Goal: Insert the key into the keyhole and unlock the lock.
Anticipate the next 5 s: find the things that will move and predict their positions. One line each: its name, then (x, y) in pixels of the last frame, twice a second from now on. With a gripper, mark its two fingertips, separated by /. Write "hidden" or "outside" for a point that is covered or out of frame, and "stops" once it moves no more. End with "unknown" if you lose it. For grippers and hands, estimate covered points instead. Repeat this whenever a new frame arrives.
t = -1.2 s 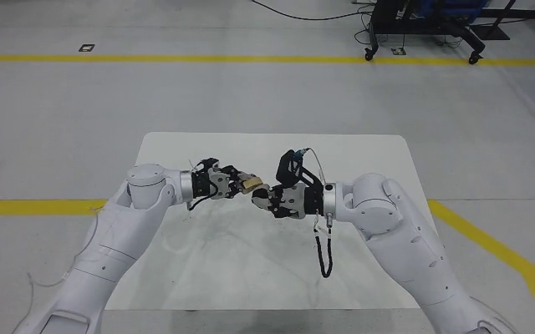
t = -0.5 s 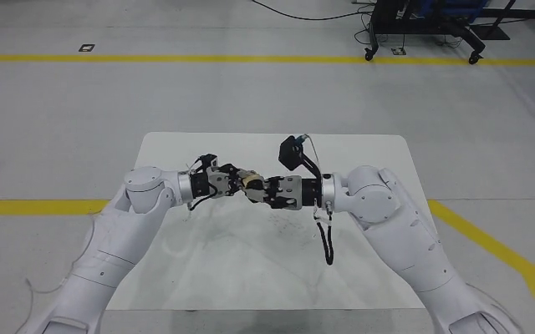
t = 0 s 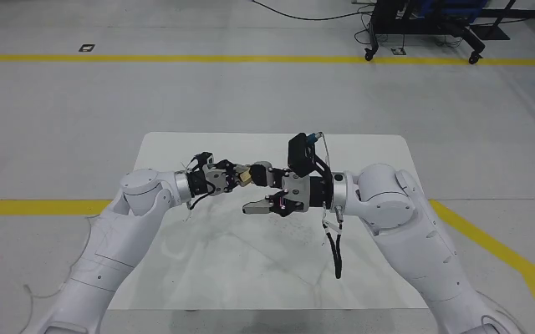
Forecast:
brass padlock: (247, 175) (244, 168) (246, 168) (244, 168) (247, 167) (249, 169) (251, 170) (252, 170) (252, 170) (253, 168) (258, 166)
small silver key: (253, 180) (253, 174) (254, 176) (252, 175) (256, 172) (259, 175) (262, 177) (262, 179) (263, 179) (265, 177) (270, 174)
robot's left gripper: (253, 169)/(253, 168) (247, 159)/(247, 158) (249, 162)/(249, 161) (249, 162)/(248, 162) (249, 162)/(249, 162) (250, 163)/(250, 163) (248, 162)/(248, 161) (249, 163)/(249, 162) stops
robot's right gripper: (244, 214)/(253, 171) (246, 204)/(271, 157) (251, 188)/(263, 168) (251, 175)/(252, 174) (254, 172)/(255, 172) (260, 171)/(261, 171) (259, 187)/(279, 164) (257, 195)/(280, 164) (257, 198)/(268, 178) (263, 182)/(264, 181) (273, 177)/(273, 177)

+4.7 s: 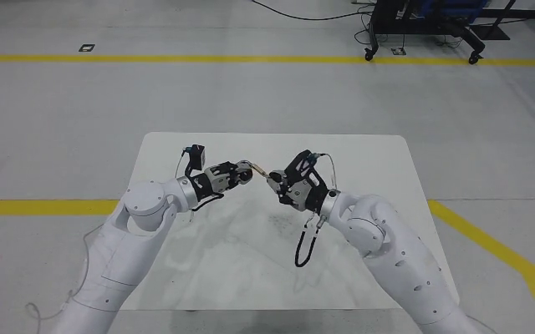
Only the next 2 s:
brass padlock: (254, 167) (260, 165) (257, 174) (272, 224) (276, 225)
small silver key: (267, 176) (273, 173) (267, 185) (278, 236) (282, 236)
robot's left gripper: (251, 165)/(251, 165) (252, 165)/(252, 165) (253, 167)/(253, 167) (273, 216)/(273, 215) (277, 224)/(277, 224)
robot's right gripper: (266, 180)/(266, 179) (276, 175)/(276, 175) (293, 168)/(307, 159) (311, 165)/(330, 154) (311, 165)/(330, 154)

